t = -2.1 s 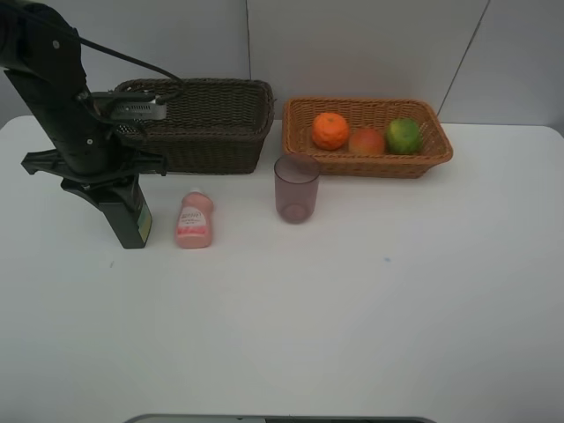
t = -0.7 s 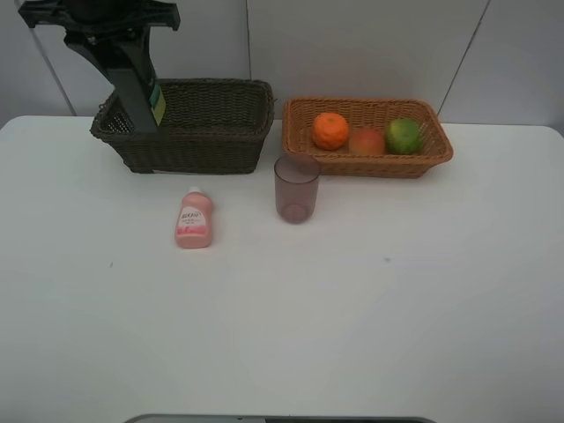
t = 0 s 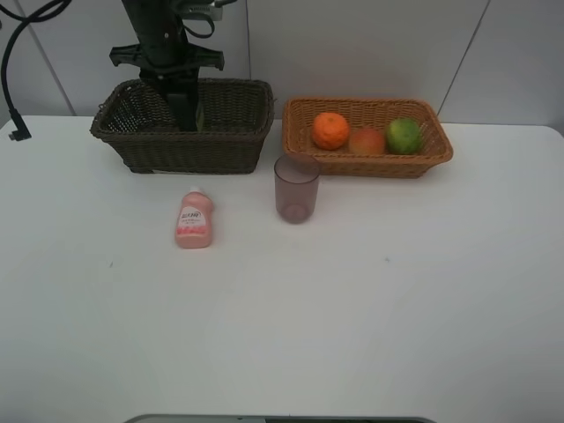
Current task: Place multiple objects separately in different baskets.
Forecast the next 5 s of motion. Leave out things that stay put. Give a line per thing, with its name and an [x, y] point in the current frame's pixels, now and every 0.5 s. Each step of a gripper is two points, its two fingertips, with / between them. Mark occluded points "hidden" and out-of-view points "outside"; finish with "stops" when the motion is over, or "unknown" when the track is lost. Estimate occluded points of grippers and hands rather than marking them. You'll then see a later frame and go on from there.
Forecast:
black robot gripper: [167, 99]/[194, 98] [172, 105]/[204, 105] [176, 94]/[217, 96] [185, 84]/[233, 90] [284, 112]/[321, 140] [317, 158]/[348, 193] [313, 138]/[347, 174] [304, 145]/[337, 181] [285, 170]/[313, 204] [287, 175]/[315, 208] [291, 186]/[318, 220]

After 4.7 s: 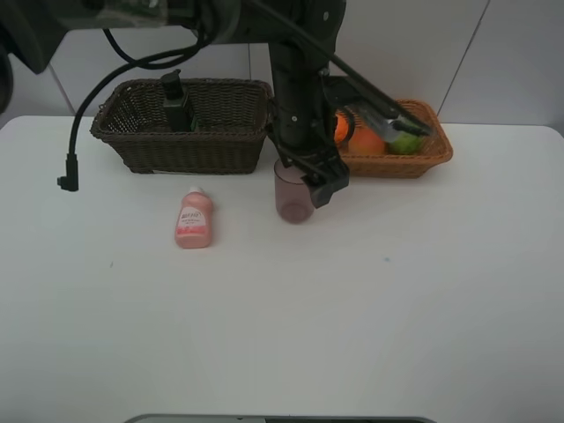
translucent purple cup: [296, 188] [296, 188] [293, 189] [293, 191] [291, 177] [275, 120] [238, 90] [218, 83] [222, 107] [225, 123] [225, 123]
black robot gripper: [289, 174]/[317, 207] [292, 193]/[319, 227] [297, 204]/[307, 219] [296, 203]/[306, 217] [295, 184]/[305, 198] [286, 120]/[297, 136] [251, 91]/[259, 105] [231, 83]/[238, 95] [232, 102]/[239, 113] [220, 110]/[256, 121] [203, 94]/[256, 100]

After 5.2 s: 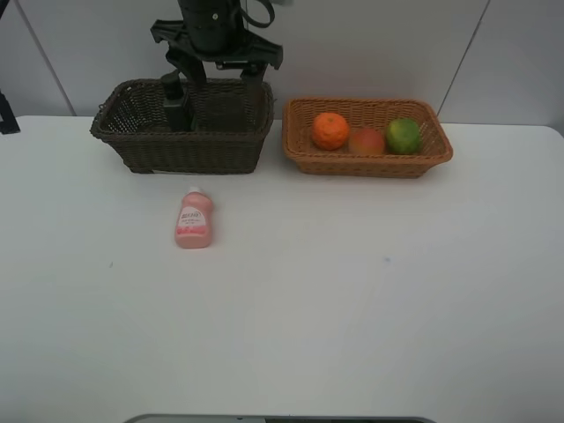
pink bottle with white cap: [194, 219] [194, 219] [194, 219] [194, 219] [194, 219] [194, 219] [194, 219] [195, 219] [190, 208] [177, 181] [164, 153]
black robot gripper: [199, 88]/[253, 93] [157, 139]/[218, 148] [142, 195]/[205, 201] [153, 217]/[212, 210] [165, 226]/[220, 218] [170, 234]/[223, 227] [172, 237]/[222, 231] [176, 238]/[216, 234] [171, 228]/[212, 225] [156, 201]/[201, 201] [142, 174]/[190, 177]

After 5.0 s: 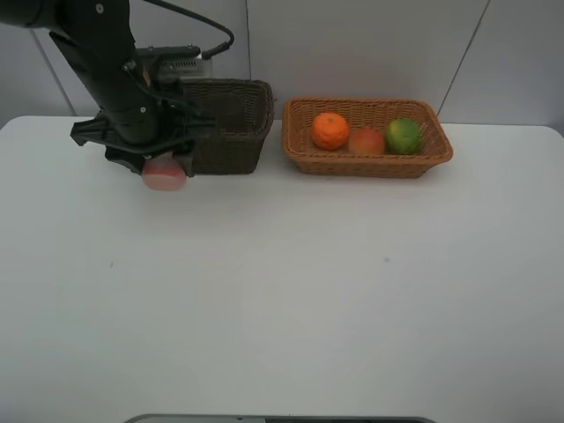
pink bottle with white cap: [164, 153] [137, 84] [132, 67] [136, 82] [140, 101] [153, 129] [158, 137] stops
black robot gripper: [142, 174]/[190, 177] [115, 106]/[160, 106] [116, 89]/[159, 87] [123, 102]/[163, 99] [129, 119]/[166, 114] [137, 104]/[176, 97] [103, 82]/[132, 83] outside outside outside outside

